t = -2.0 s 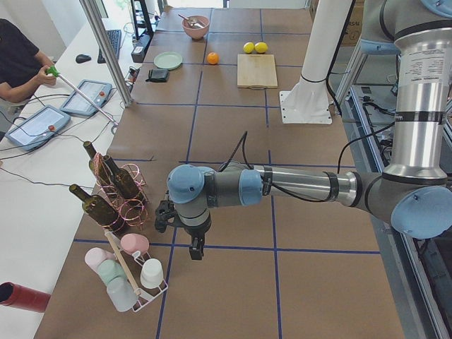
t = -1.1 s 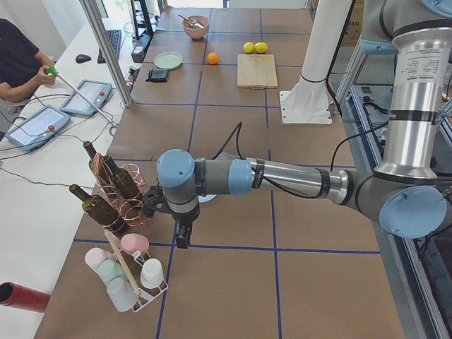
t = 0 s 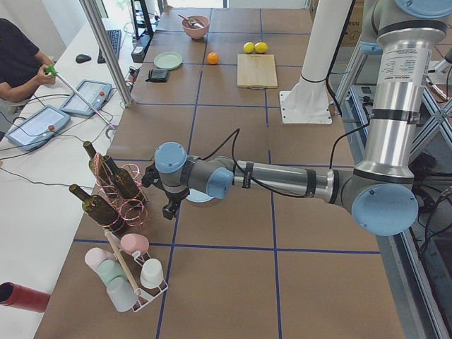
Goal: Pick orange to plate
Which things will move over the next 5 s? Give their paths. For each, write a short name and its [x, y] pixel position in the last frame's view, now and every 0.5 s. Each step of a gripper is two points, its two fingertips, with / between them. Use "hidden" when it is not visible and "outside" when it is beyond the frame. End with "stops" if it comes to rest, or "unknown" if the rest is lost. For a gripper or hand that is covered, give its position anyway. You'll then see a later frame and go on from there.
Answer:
light blue plate: [200, 189] [200, 189] [200, 189] [200, 189] [200, 189] [200, 189] [200, 189] [195, 177] [191, 166] [189, 152] [196, 126]
robot's left gripper: [178, 213]/[188, 192] [194, 209]/[198, 189] [199, 208]/[201, 190] [196, 207]/[198, 191] [194, 205]/[196, 193] [196, 204]/[197, 193] [198, 204]/[199, 196] [199, 201]/[199, 199] [199, 193]/[199, 192] [187, 160]/[187, 160] [188, 128]/[188, 128]
robot's right gripper: [219, 1]/outside [217, 2]/outside [217, 2]/outside [217, 4]/outside [216, 4]/[217, 0] [216, 4]/outside [216, 4]/[217, 1] [216, 5]/[217, 1] [215, 6]/[216, 2] [211, 18]/[213, 13] [213, 37]/[214, 31]

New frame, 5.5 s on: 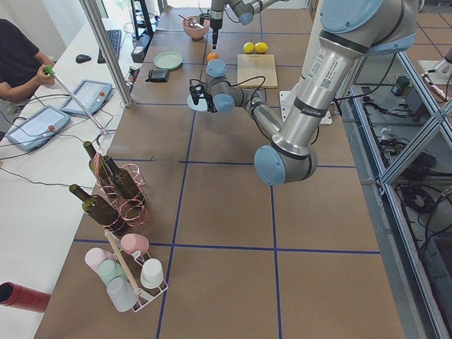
light blue plate: [203, 100] [206, 101] [209, 102] stops
reacher stick with green handle: [77, 101] [77, 102] [76, 102] [76, 103] [77, 102] [77, 100] [79, 98] [80, 95] stops
robot's left gripper: [208, 111]/[208, 111] [217, 112]/[217, 112] [213, 113]/[211, 107] [207, 111]/[203, 97] [205, 111]/[201, 96] [205, 113]/[201, 98] [200, 114]/[197, 98] [192, 120]/[194, 104] [189, 145]/[193, 128] [189, 158]/[195, 141] [181, 166]/[188, 149]
robot's right gripper: [214, 50]/[214, 43] [213, 52]/[214, 45] [213, 54]/[214, 47] [212, 60]/[212, 52] [212, 62]/[212, 54] [213, 64]/[213, 56] [211, 63]/[211, 56] [208, 64]/[208, 58] [209, 80]/[210, 74] [209, 92]/[211, 86] [208, 103]/[209, 95]

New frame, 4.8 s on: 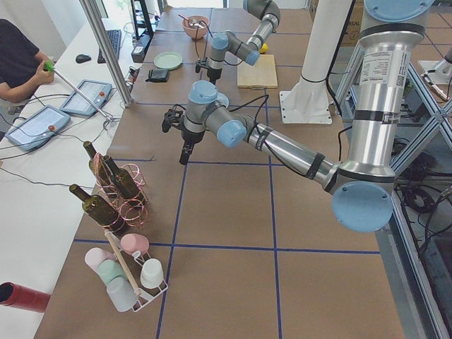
robot's left gripper: [183, 163]/[190, 146] [180, 169]/[187, 151] [181, 171]/[187, 153] [175, 184]/[185, 167] [172, 217]/[185, 197] [187, 227]/[197, 205] [192, 234]/[201, 210] [194, 236]/[203, 212] [197, 240]/[205, 216] [200, 244]/[207, 219] [202, 247]/[208, 221]
robot's right gripper: [208, 100]/[210, 93] [209, 104]/[210, 96] [208, 100]/[210, 90] [210, 69]/[211, 59] [212, 38]/[211, 30] [215, 14]/[213, 7] [221, 0]/outside outside [224, 2]/outside stops

